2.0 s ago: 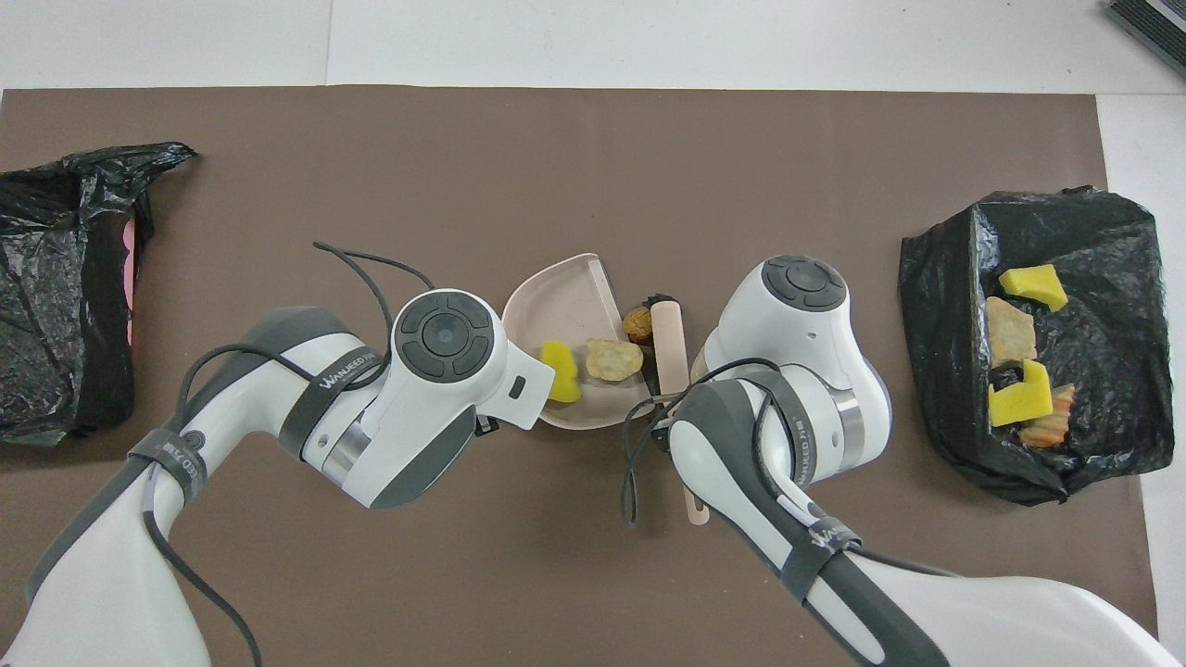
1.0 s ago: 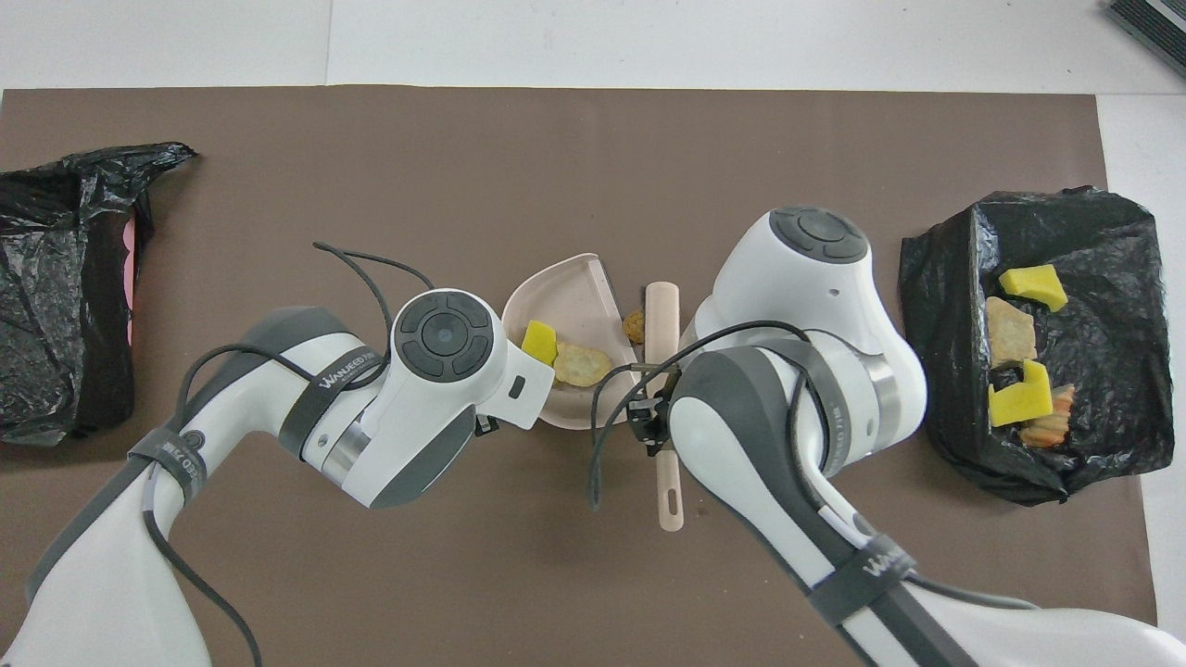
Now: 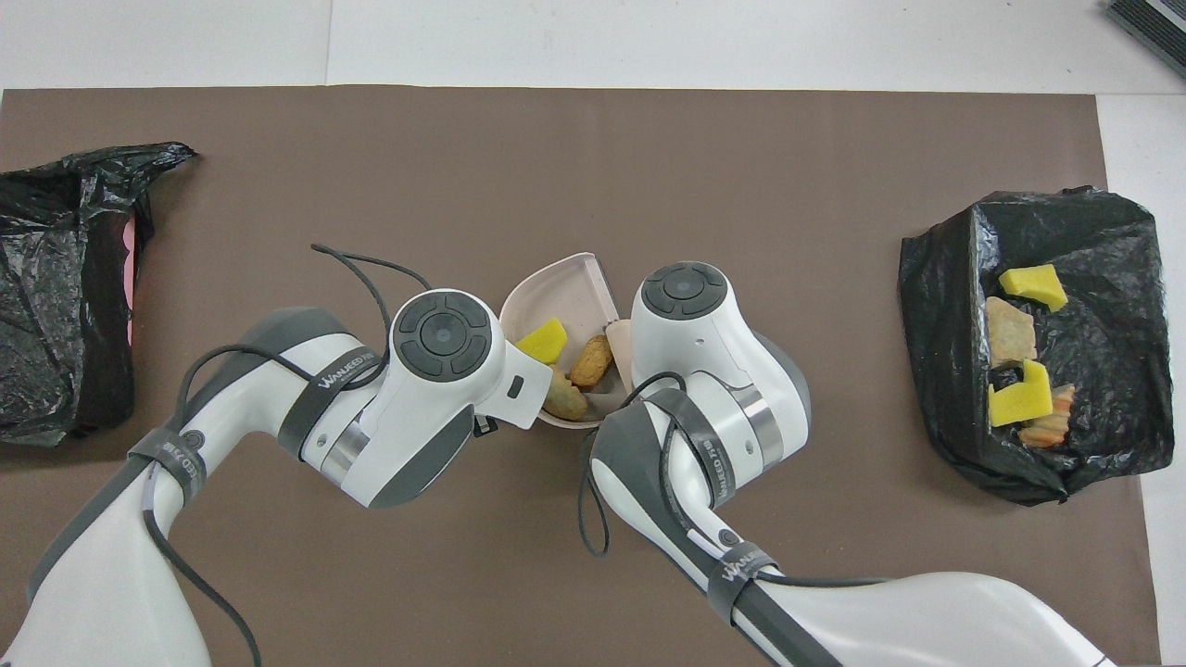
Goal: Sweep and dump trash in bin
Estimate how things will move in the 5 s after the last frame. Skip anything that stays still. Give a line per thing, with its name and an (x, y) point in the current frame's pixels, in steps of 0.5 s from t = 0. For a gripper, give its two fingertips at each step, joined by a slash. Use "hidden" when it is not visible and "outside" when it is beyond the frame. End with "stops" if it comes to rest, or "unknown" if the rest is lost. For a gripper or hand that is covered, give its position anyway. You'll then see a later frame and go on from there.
pale pink dustpan: (556, 346) (543, 348) (467, 327) (410, 310) (273, 285) (93, 275) (0, 296) hidden hidden hidden hidden
beige hand brush: (636, 428) (699, 426) (644, 535) (636, 562) (635, 581) stops
yellow sponge piece: (539, 343) (527, 343) (449, 320) (390, 305) (255, 285) (98, 274) hidden hidden hidden hidden hidden
pale tan nugget: (561, 393) (540, 389) (456, 366) (399, 353) (268, 335) (120, 326) hidden hidden (0, 398) (0, 390) (0, 384)
golden brown nugget: (591, 359) (573, 359) (497, 340) (441, 324) (312, 301) (133, 284) (1, 295) (11, 346) (52, 369) stops
robot's left gripper: (475, 394)/(466, 372) (454, 384)/(448, 361) (369, 350)/(365, 327) (223, 329)/(218, 305) (23, 334)/(14, 309) outside outside outside outside outside outside
robot's right gripper: (663, 464)/(645, 469) (715, 486)/(693, 487) (662, 597)/(640, 597) (647, 634)/(627, 635) (651, 633)/(621, 633) (659, 612)/(592, 613) (748, 462)/(672, 458) (857, 367)/(773, 359) (993, 338)/(893, 324) (1143, 353)/(1027, 330) outside/(1164, 355)

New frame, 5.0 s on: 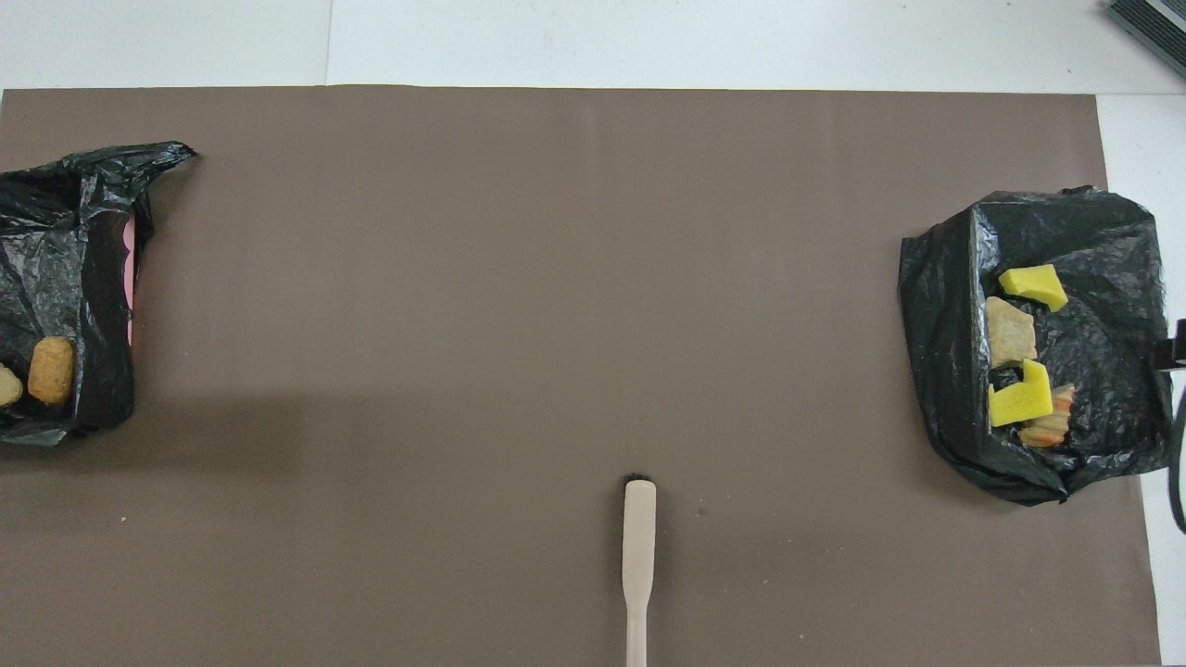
pale pink dustpan: hidden hidden (122, 284) (290, 256) (457, 265) (550, 261) (583, 254) (593, 253) stops
robot's left gripper: outside outside outside (209, 333)/(184, 315) (446, 349)/(421, 341) (547, 331)/(522, 330) (606, 321)/(583, 322) (613, 312)/(562, 313) (576, 293)/(500, 292) (442, 286)/(356, 284) (239, 295)/(134, 286)
robot's right gripper: outside/(1165, 355) outside/(1135, 361) outside/(1130, 368) stops

